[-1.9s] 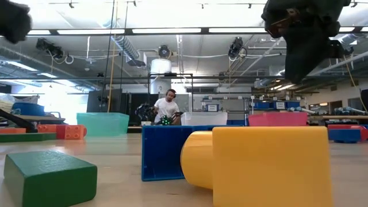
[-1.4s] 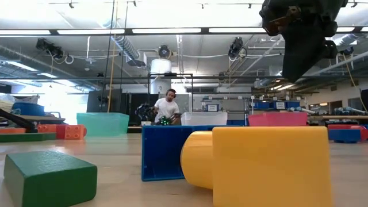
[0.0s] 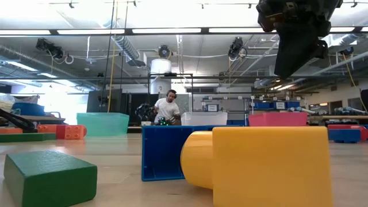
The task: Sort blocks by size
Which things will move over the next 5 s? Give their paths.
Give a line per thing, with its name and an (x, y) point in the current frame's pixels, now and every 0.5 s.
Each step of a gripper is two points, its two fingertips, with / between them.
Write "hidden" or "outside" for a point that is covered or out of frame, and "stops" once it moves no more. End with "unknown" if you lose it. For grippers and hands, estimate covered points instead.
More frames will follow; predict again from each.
large red block: hidden hidden (79, 37) (115, 72) (109, 96) (106, 104) hidden hidden hidden hidden hidden
robot's left gripper: outside outside (100, 52)/(103, 48) (109, 87)/(112, 85) (99, 107)/(103, 108) (98, 111)/(104, 112) (104, 92)/(113, 91) (115, 60)/(124, 54) (116, 49)/(125, 39) (119, 51)/(128, 40) (119, 48)/(127, 36)
robot's right gripper: (278, 77)/(282, 81) (271, 72)/(274, 77) (279, 70)/(280, 75) (266, 69)/(270, 74) (254, 72)/(261, 77) (250, 73)/(257, 78) (250, 74)/(255, 78) (252, 74)/(257, 79) (251, 74)/(257, 84) (269, 95)/(270, 103) (330, 81)/(320, 93)

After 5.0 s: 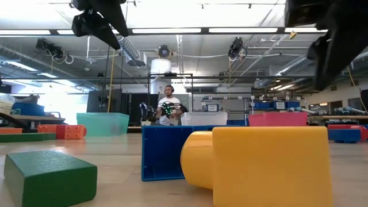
robot's left gripper: (119, 48)/(127, 36) (115, 43)/(119, 30) (115, 43)/(119, 30) (116, 42)/(120, 29) (119, 41)/(123, 27) (156, 17)/(165, 0) outside outside outside outside outside
robot's right gripper: (330, 81)/(320, 93) outside outside outside outside (287, 45)/(292, 56) outside outside outside outside outside

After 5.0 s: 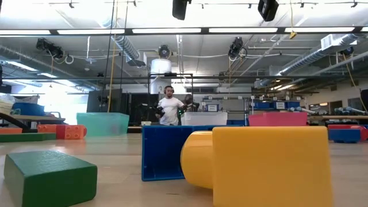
large blue block: hidden hidden hidden hidden (193, 12) (152, 45) (114, 89) hidden hidden hidden hidden
robot's left gripper: outside outside outside outside outside (141, 59)/(148, 55) (113, 101)/(120, 100) (103, 105)/(114, 104) (110, 96)/(121, 94) (122, 64)/(133, 58) (129, 58)/(140, 51)
robot's right gripper: outside outside outside outside outside outside/(221, 9) (219, 1)/(223, 19) (219, 10)/(224, 25) (219, 10)/(224, 25) (229, 39)/(236, 51) (283, 90)/(297, 96)

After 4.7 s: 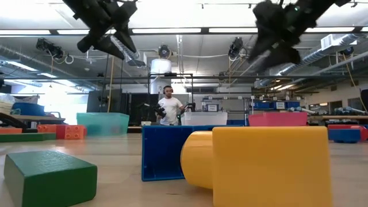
robot's left gripper: (126, 59)/(136, 52) (130, 58)/(140, 51) (129, 58)/(140, 52) (129, 58)/(140, 52) (130, 57)/(139, 52) (130, 57)/(139, 52) (130, 57)/(139, 52) (130, 57)/(139, 52) (130, 57)/(140, 52) (131, 56)/(140, 51) (132, 50)/(139, 44)
robot's right gripper: (249, 65)/(257, 74) (295, 109)/(309, 111) (308, 133)/(320, 130) (306, 142)/(311, 140) (283, 112)/(287, 113) (236, 59)/(240, 62) (258, 84)/(262, 85) (282, 112)/(286, 113) (278, 112)/(286, 112) (270, 88)/(277, 90) (265, 49)/(267, 56)

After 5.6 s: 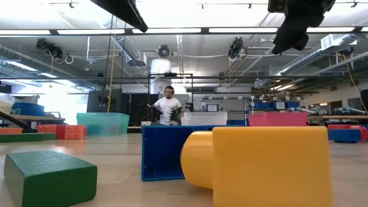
small blue block: hidden hidden hidden hidden hidden hidden hidden hidden (202, 77) (194, 94) hidden
robot's left gripper: (147, 31)/(140, 27) (171, 31)/(159, 28) (190, 57)/(167, 54) (196, 112)/(177, 113) (185, 138)/(159, 145) (195, 144)/(163, 153) (190, 153)/(171, 158) (204, 78)/(198, 76) (200, 82)/(204, 80) (191, 100)/(197, 98) (188, 94)/(194, 93)
robot's right gripper: (276, 45)/(274, 54) (286, 38)/(283, 49) (294, 34)/(290, 45) (304, 28)/(298, 41) (302, 27)/(297, 40) (302, 26)/(296, 39) (302, 27)/(296, 40) (296, 29)/(292, 41) (278, 34)/(280, 44) (264, 41)/(271, 50) (260, 44)/(267, 52)

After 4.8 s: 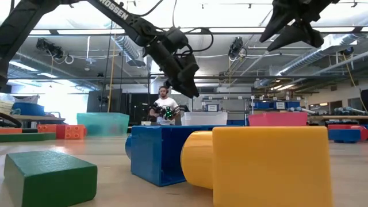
small orange block: (47, 131) (47, 131) (47, 131) (47, 131) (47, 131) (47, 131) (49, 131) (55, 131) (53, 130) (83, 107) (164, 58)
large red block: (71, 132) (71, 132) (71, 132) (71, 132) (71, 132) (71, 132) (71, 132) (82, 131) stops
robot's left gripper: (192, 97)/(198, 96) (181, 80)/(187, 78) (139, 71)/(145, 68) (70, 82)/(72, 84) (41, 110)/(38, 114) (44, 119)/(39, 122) (39, 128)/(33, 133) (58, 133)/(55, 137) (54, 133)/(52, 136) (78, 110)/(78, 111) (166, 62)/(168, 61)
robot's right gripper: (261, 43)/(267, 52) (259, 46)/(266, 53) (260, 46)/(266, 53) (261, 47)/(265, 53) (261, 47)/(265, 52) (259, 44)/(262, 50) (258, 44)/(262, 50) (258, 43)/(262, 50) (258, 43)/(262, 50) (258, 43)/(262, 50) (252, 37)/(256, 44)

